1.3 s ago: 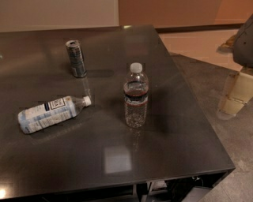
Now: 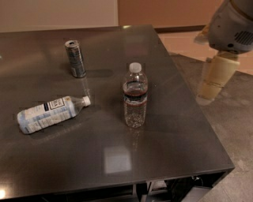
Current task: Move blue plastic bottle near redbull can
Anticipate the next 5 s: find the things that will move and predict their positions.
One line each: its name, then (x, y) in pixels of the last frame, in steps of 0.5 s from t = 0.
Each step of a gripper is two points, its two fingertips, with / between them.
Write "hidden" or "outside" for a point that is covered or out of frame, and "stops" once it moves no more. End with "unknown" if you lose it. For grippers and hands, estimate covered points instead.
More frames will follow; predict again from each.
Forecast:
robot gripper: (203, 102)/(196, 40) (170, 99)/(161, 38) (143, 101)/(133, 41) (121, 111)/(114, 50) (113, 114)/(107, 53) (103, 109)/(97, 51) (91, 104)/(86, 49) (86, 106)/(79, 54) (82, 110)/(75, 59) (79, 114)/(71, 64) (76, 118)/(68, 69)

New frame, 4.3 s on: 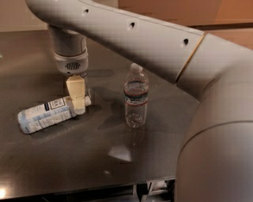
plastic bottle with blue and white label: (52, 114) (52, 114) (52, 114) (52, 112) (54, 108) (59, 102) (70, 92) (79, 84) (85, 79) (88, 75) (87, 75)
robot gripper: (80, 112)/(72, 63) (77, 117)/(69, 67) (73, 120)/(65, 75) (69, 118)/(63, 88) (70, 112)/(65, 94) (75, 106)/(71, 88) (84, 97)/(81, 80) (93, 90)/(90, 73) (98, 85)/(96, 69) (100, 82)/(98, 66) (99, 81)/(98, 65)

